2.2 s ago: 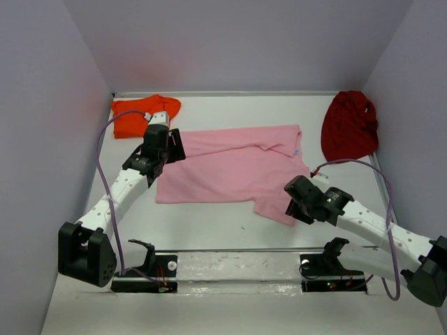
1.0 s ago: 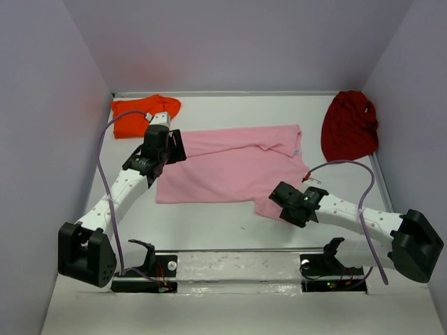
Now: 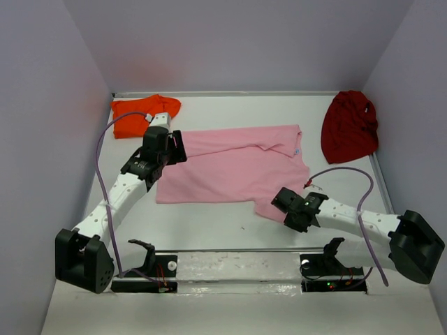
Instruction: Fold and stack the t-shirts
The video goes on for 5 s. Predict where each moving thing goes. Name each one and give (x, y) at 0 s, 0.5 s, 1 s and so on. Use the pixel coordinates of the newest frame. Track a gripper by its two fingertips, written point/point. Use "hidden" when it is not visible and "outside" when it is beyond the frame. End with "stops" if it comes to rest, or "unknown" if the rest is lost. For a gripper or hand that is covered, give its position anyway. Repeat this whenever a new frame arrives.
robot's left gripper: (168, 153)/(184, 151) (168, 160)/(185, 157) (160, 187)/(177, 178) (155, 206)/(172, 197) (158, 203)/(171, 195) (154, 199)/(167, 190) (149, 202)/(163, 192) (153, 205)/(164, 197) (161, 197)/(161, 197) (163, 195)/(163, 195) (164, 183)/(164, 183)
robot's right gripper: (291, 225)/(292, 226) (291, 221)/(291, 221) (285, 203)/(285, 203) (285, 193)/(285, 193) (285, 192)/(285, 192) (282, 194)/(282, 194) (280, 195)/(280, 195) (282, 196)/(282, 196) (283, 196)/(283, 196) (285, 196)/(285, 196) (287, 185)/(287, 185)

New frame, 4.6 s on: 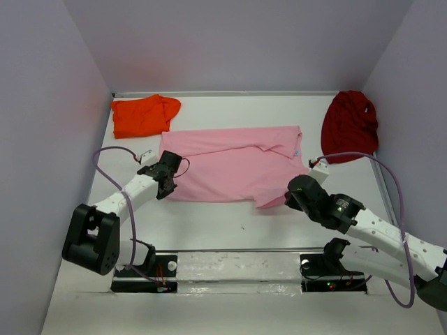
pink t-shirt: (235, 166) (235, 164) (234, 158) (234, 154) stops
robot's left gripper: (163, 192)/(163, 192) (164, 181)/(164, 181) (162, 171)/(162, 171) (160, 159)/(160, 159) (163, 151)/(163, 151) (162, 155)/(162, 155) (156, 153)/(170, 146) (163, 140)/(177, 133) (177, 156)/(190, 152) (164, 149)/(175, 145) (158, 139)/(169, 135)
robot's right gripper: (286, 194)/(286, 194) (287, 182)/(287, 182) (294, 168)/(294, 168) (301, 156)/(301, 156) (296, 146)/(296, 146) (300, 146)/(300, 146) (292, 144)/(304, 147) (285, 143)/(298, 145) (277, 145)/(290, 147) (278, 150)/(291, 152) (278, 152)/(290, 154)

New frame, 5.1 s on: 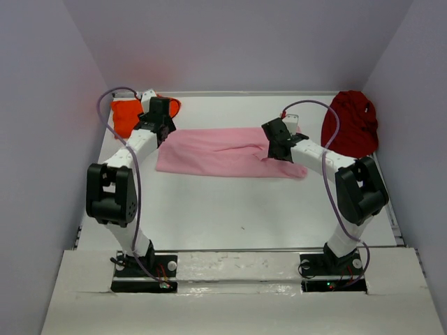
pink t-shirt: (233, 152) (233, 152) (233, 151) (231, 148) (230, 142) (228, 136) stops
robot's left gripper: (154, 132)/(166, 127) (161, 132)/(173, 128) (161, 134)/(173, 130) (148, 128)/(162, 122) (149, 129)/(164, 124) (151, 128)/(165, 123) (153, 129)/(167, 124) (153, 128)/(167, 123) (153, 127)/(168, 122) (147, 127)/(162, 121) (136, 125)/(151, 118)
robot's right gripper: (277, 153)/(290, 155) (276, 156)/(288, 157) (273, 153)/(284, 155) (272, 145)/(283, 148) (262, 128)/(273, 130) (265, 115)/(275, 117) (260, 108)/(269, 109) (265, 92)/(275, 91) (221, 104)/(230, 101) (177, 154)/(185, 149) (172, 163)/(181, 158)

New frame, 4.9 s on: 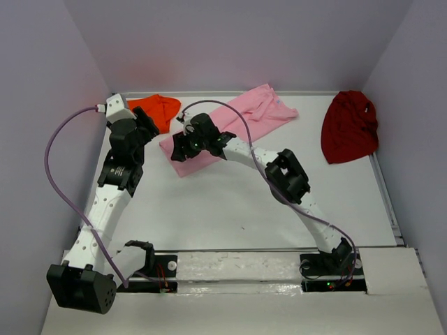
pink t-shirt: (228, 131) (231, 135) (237, 142) (243, 149) (243, 149) (243, 149) (243, 149) (245, 151) (251, 158) (256, 163) (257, 163)
robot's right gripper: (171, 159)/(179, 155) (174, 168)/(182, 164) (202, 190)/(211, 185) (235, 209)/(245, 206) (245, 205)/(256, 202) (219, 184)/(230, 180) (199, 189)/(209, 185) (203, 193)/(213, 189) (220, 206)/(229, 202) (230, 213)/(240, 210) (215, 183)/(226, 178)

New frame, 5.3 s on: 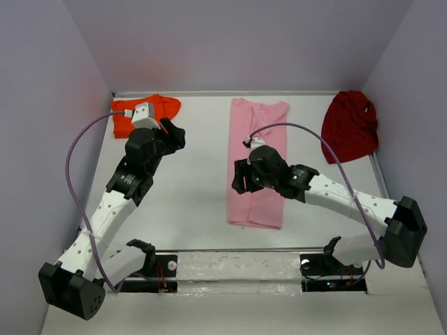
robot's left gripper: (169, 134)/(183, 130) (200, 192)/(210, 190) (210, 212)/(220, 210) (217, 219)/(227, 218) (224, 217)/(235, 216) (225, 217)/(236, 217) (229, 217)/(238, 217) (234, 219)/(234, 219) (235, 218)/(235, 218) (231, 216)/(231, 216) (237, 204)/(237, 204)
robot's right gripper: (232, 185)/(245, 182) (265, 204)/(278, 204) (275, 214)/(287, 217) (274, 221)/(287, 224) (277, 225)/(288, 228) (274, 224)/(285, 227) (271, 222)/(282, 225) (272, 221)/(272, 221) (276, 223)/(276, 223) (278, 219)/(278, 219) (274, 207)/(274, 207)

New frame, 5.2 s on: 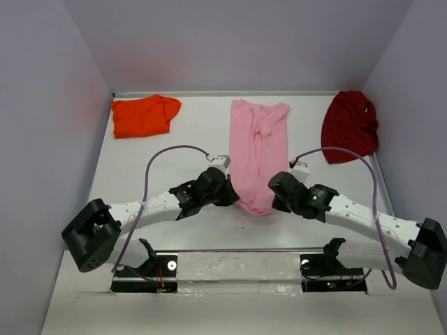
pink t-shirt: (258, 156) (257, 148) (256, 145) (256, 143) (256, 142) (257, 140) stops
robot's left gripper: (238, 197)/(238, 197) (228, 181)/(228, 181) (227, 170)/(227, 170) (226, 153)/(226, 153) (230, 144)/(230, 144) (231, 136)/(231, 136) (219, 141)/(233, 139) (213, 137)/(228, 136) (203, 134)/(220, 133) (194, 129)/(212, 129) (190, 127)/(207, 127)
robot's right gripper: (274, 201)/(274, 201) (278, 189)/(278, 189) (275, 179)/(275, 179) (277, 162)/(277, 162) (280, 152)/(280, 152) (282, 140)/(282, 140) (279, 149)/(289, 151) (280, 134)/(292, 136) (258, 149)/(269, 149) (252, 153)/(263, 152) (251, 150)/(262, 149)

